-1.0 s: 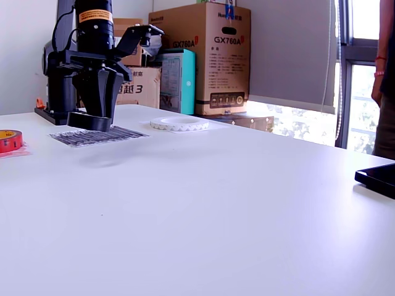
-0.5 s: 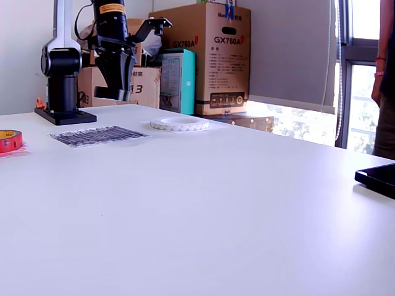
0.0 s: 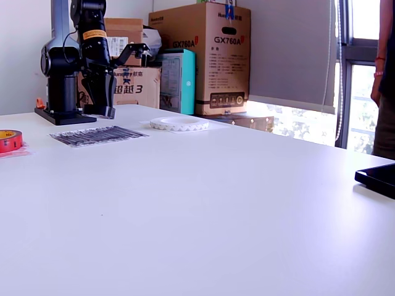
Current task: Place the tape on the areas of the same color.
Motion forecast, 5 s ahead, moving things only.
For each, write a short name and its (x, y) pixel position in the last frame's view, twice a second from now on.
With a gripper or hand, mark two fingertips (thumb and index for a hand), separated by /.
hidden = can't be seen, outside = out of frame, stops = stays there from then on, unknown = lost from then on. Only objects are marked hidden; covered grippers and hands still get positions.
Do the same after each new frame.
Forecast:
black tape roll: (99, 111) (99, 112) (99, 118) (99, 125) (99, 131) stops
black robot gripper: (104, 118)/(110, 118) (104, 118)/(110, 119) (97, 118)/(106, 119) (91, 118)/(102, 119) (89, 111)/(101, 113) (102, 81)/(112, 80) (116, 52)/(123, 48) (111, 46)/(117, 41) (103, 49)/(108, 44) (99, 54)/(103, 49) (97, 58)/(102, 53)
person's hand: (380, 107)/(380, 111) (380, 107)/(380, 111) (380, 107)/(379, 111) (380, 107)/(379, 111) (380, 107)/(379, 111) (379, 107)/(379, 111) (379, 107)/(378, 112) (375, 108)/(375, 112) (369, 108)/(369, 113) stops

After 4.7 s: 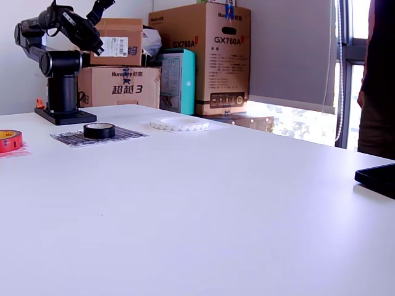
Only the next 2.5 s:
person's hand: (365, 109)/(365, 113) (369, 110)/(368, 114) (372, 110)/(371, 115) (375, 108)/(372, 112) (385, 99)/(377, 98) (378, 88)/(368, 85)

